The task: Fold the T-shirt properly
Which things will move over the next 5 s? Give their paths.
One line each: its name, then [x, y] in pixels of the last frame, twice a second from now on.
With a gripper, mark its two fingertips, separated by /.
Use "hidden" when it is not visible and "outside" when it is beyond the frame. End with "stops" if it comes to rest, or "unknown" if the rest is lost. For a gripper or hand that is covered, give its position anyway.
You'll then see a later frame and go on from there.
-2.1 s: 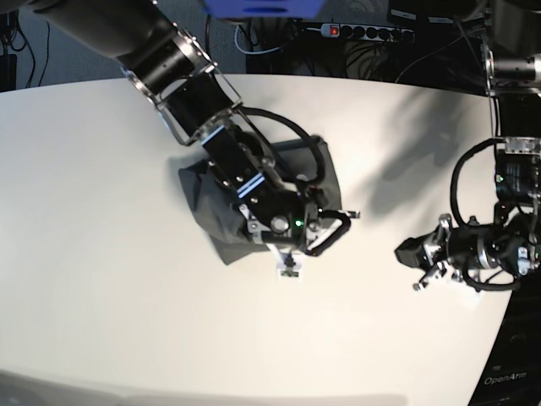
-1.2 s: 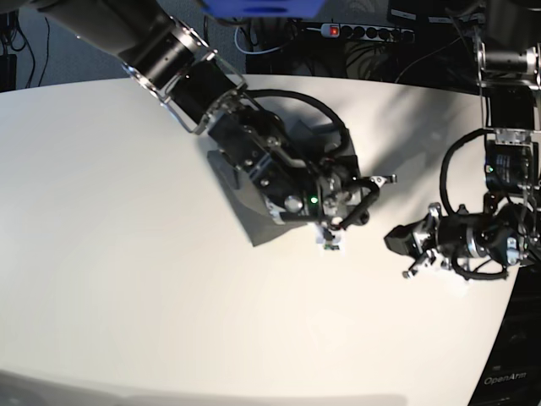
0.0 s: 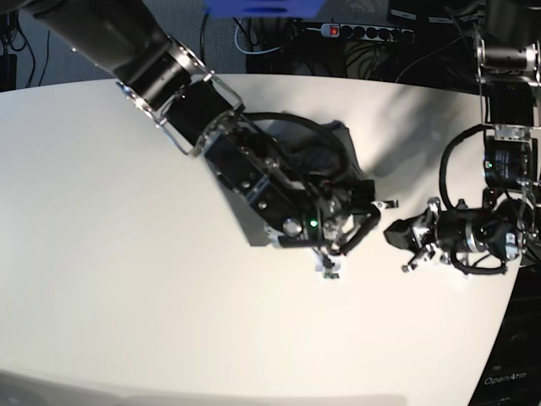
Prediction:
dark grey T-shirt: [289, 176] [289, 176] [289, 176] [289, 176] [288, 174] [287, 171] [286, 168] [286, 164] [283, 166] [270, 173] [268, 178]
left gripper: [331, 182]/[339, 177] [325, 179]/[338, 170] [333, 202]/[343, 195] [288, 250]/[294, 248] [296, 208]/[302, 206] [305, 166]/[310, 164] [308, 137]/[313, 134] [286, 159]/[291, 156] [253, 184]/[258, 182] [232, 189]/[237, 187] [235, 192]/[240, 190]
right gripper: [384, 232]/[385, 237] [385, 231]/[386, 236] [386, 225]/[388, 230] [385, 220]/[386, 225] [383, 220]/[385, 225] [382, 220]/[384, 225] [380, 219]/[382, 224] [371, 215]/[372, 220] [346, 206]/[348, 211] [320, 199]/[322, 204] [308, 198]/[310, 203]

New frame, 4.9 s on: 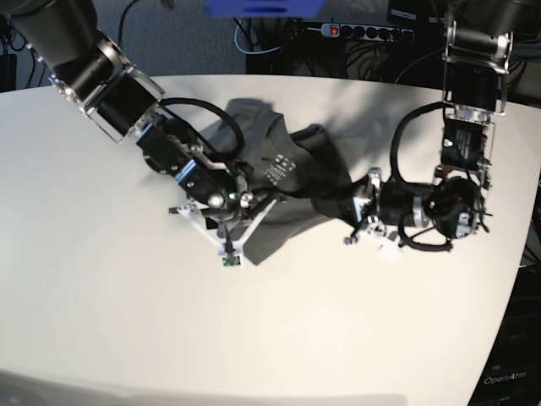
dark grey T-shirt: [268, 178] [268, 178] [267, 178] [264, 181] [268, 186] [271, 178] [259, 182] [258, 181] [263, 185] [270, 190] [271, 190]
left gripper: [234, 192]/[239, 190] [236, 191]/[241, 189] [233, 191]/[238, 189] [219, 191]/[224, 189] [210, 179]/[215, 178] [224, 153]/[229, 151] [248, 129]/[253, 128] [262, 136]/[267, 133] [271, 167]/[277, 164] [277, 211]/[283, 208] [267, 230]/[273, 228]
right gripper: [311, 200]/[313, 205] [302, 189]/[303, 194] [315, 174]/[315, 179] [315, 188]/[316, 193] [315, 216]/[316, 221] [275, 239]/[276, 244] [234, 239]/[236, 244] [207, 263]/[209, 268] [269, 254]/[271, 260] [376, 230]/[379, 237] [383, 216]/[386, 222]

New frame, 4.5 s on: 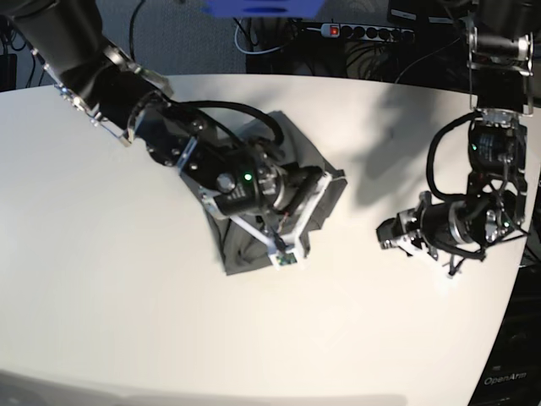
dark grey T-shirt: [270, 190] [271, 190] [271, 190] [267, 195] [242, 211] [205, 235] [205, 233] [202, 220] stops
left gripper: [277, 211]/[283, 208] [267, 230]/[273, 228] [257, 250]/[262, 247] [238, 253]/[242, 250] [202, 261]/[206, 258] [155, 272]/[159, 270] [162, 270]/[167, 267] [160, 281]/[167, 278] [121, 250]/[125, 248] [83, 176]/[87, 174] [73, 117]/[77, 116]
right gripper: [376, 230]/[379, 237] [383, 216]/[386, 222] [391, 201]/[393, 208] [391, 203]/[394, 209] [391, 204]/[393, 211] [390, 206]/[392, 212] [390, 206]/[392, 212] [390, 206]/[392, 212] [391, 203]/[393, 210] [404, 167]/[407, 173] [426, 136]/[428, 142]

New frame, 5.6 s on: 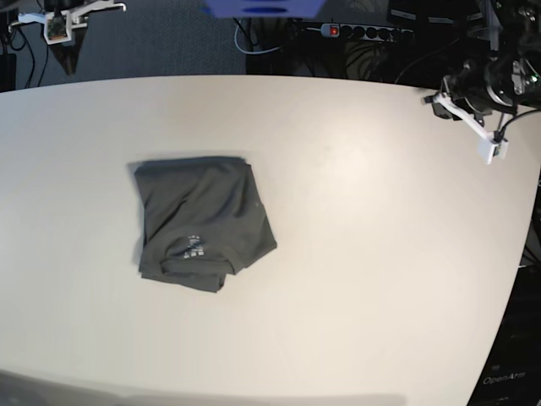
left gripper: [68, 75]/[73, 74] [83, 41]/[88, 40] outside outside [151, 14]/[155, 13] [153, 37]/[157, 36] [151, 36]/[155, 36] [152, 31]/[156, 31] [165, 21]/[170, 20] [170, 22]/[174, 21] [181, 24]/[185, 23]
right gripper: [432, 104]/[434, 111] [439, 85]/[441, 91] [432, 49]/[435, 53] [418, 17]/[422, 18] [412, 10]/[416, 11] [400, 12]/[405, 13] [382, 27]/[386, 28] [376, 36]/[380, 36] [369, 31]/[373, 32] [366, 26]/[370, 27] [342, 25]/[346, 26]

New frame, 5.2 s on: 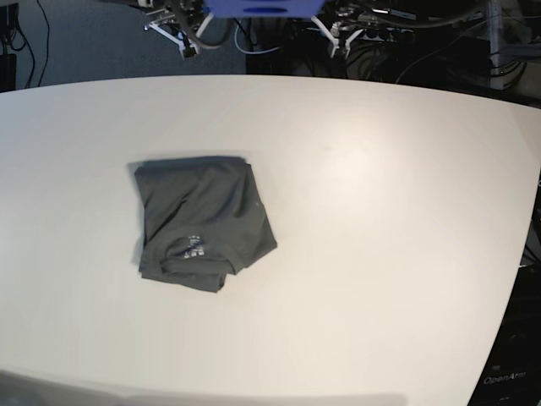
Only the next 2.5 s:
left gripper: [185, 25]/[189, 25] [200, 26]/[204, 25] [200, 26]/[204, 25] [200, 26]/[204, 25] [200, 27]/[204, 26] [200, 31]/[205, 30]

